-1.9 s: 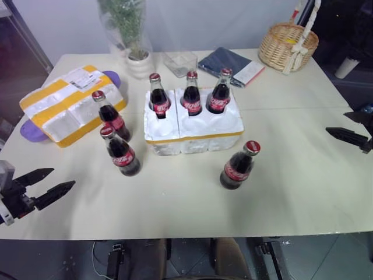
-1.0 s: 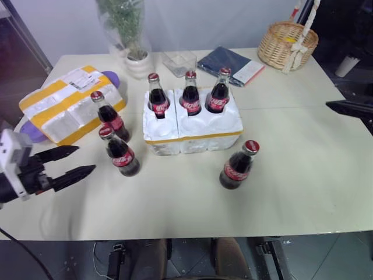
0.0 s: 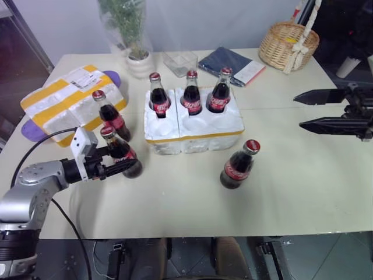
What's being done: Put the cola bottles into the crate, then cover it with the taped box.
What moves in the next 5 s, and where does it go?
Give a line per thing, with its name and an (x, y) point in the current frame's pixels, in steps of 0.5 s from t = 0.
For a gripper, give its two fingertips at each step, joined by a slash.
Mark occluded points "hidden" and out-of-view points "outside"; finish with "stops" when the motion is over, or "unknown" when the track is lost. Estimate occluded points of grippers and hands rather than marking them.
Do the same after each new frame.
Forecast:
glass cola bottle: (122, 154) (154, 102) (189, 100) (193, 112) (196, 114) stops
glass cola bottle: (112, 118) (112, 118) (112, 118) (112, 118) (112, 118) (112, 118) (109, 115) (126, 88) (153, 103) (159, 116) (161, 118)
left gripper: (124, 148)/(138, 160) (158, 98)/(173, 116) (194, 99)/(204, 113) (179, 100)/(189, 121) (105, 120)/(126, 133) (103, 115)/(123, 126) (111, 111)/(126, 120) (130, 87)/(145, 100) (158, 95)/(169, 115) (140, 109)/(146, 132) (157, 134)/(159, 162)
right gripper: (293, 99)/(299, 124) (287, 99)/(290, 125) (291, 102)/(289, 123) (286, 105)/(282, 125) (281, 103)/(277, 123) (280, 102)/(276, 122) (281, 106)/(277, 126) (283, 112)/(278, 132) (286, 121)/(278, 139) (295, 148)/(282, 167) (269, 160)/(256, 180)

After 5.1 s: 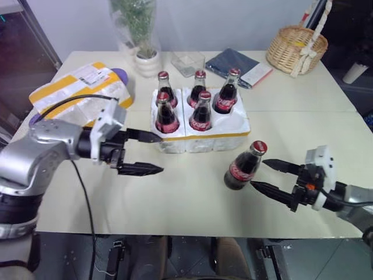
glass cola bottle: (238, 166) (238, 166) (254, 142) (238, 106) (223, 110) (229, 113) stops
white foam box with yellow tape: (73, 105) (73, 105) (73, 105) (73, 105) (73, 105) (73, 105) (73, 105) (73, 104) (77, 90) (94, 38) (186, 52)
left gripper: (163, 139)/(164, 169) (173, 138)/(173, 167) (174, 138)/(174, 167) (172, 137)/(174, 166) (154, 131)/(161, 159) (79, 120)/(99, 145) (18, 123)/(39, 141) (32, 121)/(42, 133) (34, 110)/(41, 119) (41, 60)/(47, 69) (115, 62)/(118, 72)
right gripper: (262, 161)/(249, 182) (245, 159)/(231, 177) (256, 145)/(241, 157) (238, 110)/(224, 120) (230, 103)/(218, 118) (271, 90)/(261, 109) (303, 87)/(293, 106) (320, 87)/(307, 108) (329, 92)/(315, 112) (328, 104)/(311, 123) (309, 112)/(294, 129)

